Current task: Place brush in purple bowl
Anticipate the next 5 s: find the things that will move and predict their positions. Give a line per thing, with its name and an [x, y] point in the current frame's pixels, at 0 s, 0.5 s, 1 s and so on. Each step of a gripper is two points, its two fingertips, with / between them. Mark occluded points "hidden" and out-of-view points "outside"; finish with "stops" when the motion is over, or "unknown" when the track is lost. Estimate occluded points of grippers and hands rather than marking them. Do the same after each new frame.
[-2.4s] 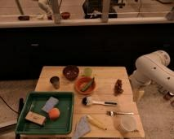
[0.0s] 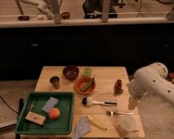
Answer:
robot's right gripper: [131, 109]/[128, 88] [126, 114]/[123, 93] [121, 113]/[119, 92] [114, 113]/[113, 92] [109, 113]/[109, 93] [103, 113]/[104, 95] [101, 112]/[102, 94] [97, 110]/[100, 94] [97, 108]/[99, 96] [98, 103]/[99, 96] [98, 102]/[99, 96]

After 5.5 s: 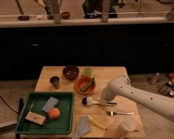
white dish brush: [99, 102] [99, 102] [99, 102] [99, 102] [100, 102] [101, 101] [99, 98] [97, 95] [95, 91] [93, 88] [92, 85]
robot's right gripper: [100, 109]/[103, 94] [100, 110]/[104, 94] [101, 109]/[103, 98] [102, 103]/[103, 101] [103, 103]/[103, 102] [104, 102]/[104, 101] [104, 96]/[104, 95] [104, 96]/[104, 94] [102, 92]/[102, 91] [98, 88]/[98, 87] [93, 85]/[93, 84]

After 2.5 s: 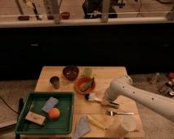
white dish brush: [101, 101] [99, 98] [97, 95] [95, 91] [93, 88] [92, 85] [90, 82] [88, 79] [86, 76] [84, 73] [83, 71]
robot's right gripper: [104, 102]/[104, 101] [104, 96]/[104, 95] [104, 96]/[104, 94] [102, 92]/[102, 91] [98, 88]/[98, 87] [93, 85]/[93, 84] [92, 82]/[92, 81] [90, 79]/[90, 78] [86, 77]/[86, 76] [87, 74]/[87, 73] [86, 71]/[86, 70]

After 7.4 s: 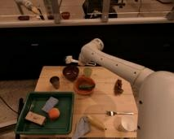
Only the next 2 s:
white dish brush: [80, 62] [77, 62] [72, 65] [70, 67] [69, 68]
robot's right gripper: [81, 63]/[81, 62] [78, 64]/[78, 63] [73, 66]/[73, 65] [72, 68]/[72, 67] [71, 69]/[71, 68]

